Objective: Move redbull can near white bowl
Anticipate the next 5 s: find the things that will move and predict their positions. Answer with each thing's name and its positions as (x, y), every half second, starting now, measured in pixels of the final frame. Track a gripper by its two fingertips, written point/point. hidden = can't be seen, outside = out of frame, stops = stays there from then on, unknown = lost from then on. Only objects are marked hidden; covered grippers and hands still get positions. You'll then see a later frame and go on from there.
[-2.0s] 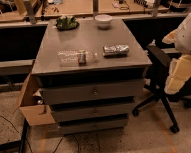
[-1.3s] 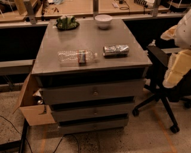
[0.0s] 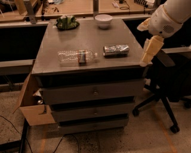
silver redbull can: (116, 51) (116, 51) (116, 51) (116, 51) (116, 51) (116, 51) (116, 51) (116, 51) (115, 50) (114, 48) (115, 45)
robot gripper: (143, 64)/(138, 28) (134, 62)/(132, 31) (130, 59)/(130, 31) (128, 57)/(130, 30) (126, 57)/(127, 32) (124, 56)/(126, 33) (123, 56)/(126, 31) (122, 57)/(124, 35) (119, 53)/(120, 43) (118, 51)/(119, 41) (118, 48)/(120, 40)

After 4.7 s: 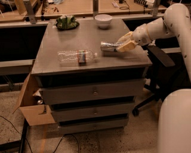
silver redbull can: (114, 47) (115, 44) (117, 41) (117, 38) (117, 35) (113, 24) (110, 20) (110, 22) (112, 25) (111, 28) (111, 30)
robot gripper: (118, 50)/(118, 41) (119, 47)/(121, 39) (120, 45)/(123, 38) (120, 43)/(124, 36) (119, 40)/(123, 33) (114, 29)/(118, 23) (110, 25)/(115, 20) (110, 26)/(115, 20) (111, 28)/(116, 23) (110, 31)/(115, 25) (108, 31)/(114, 26)

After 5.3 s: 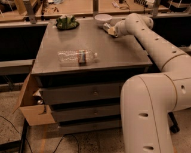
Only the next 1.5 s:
robot gripper: (108, 31)/(114, 26) (102, 33)/(113, 23) (105, 30)/(113, 20) (114, 24)/(121, 17)

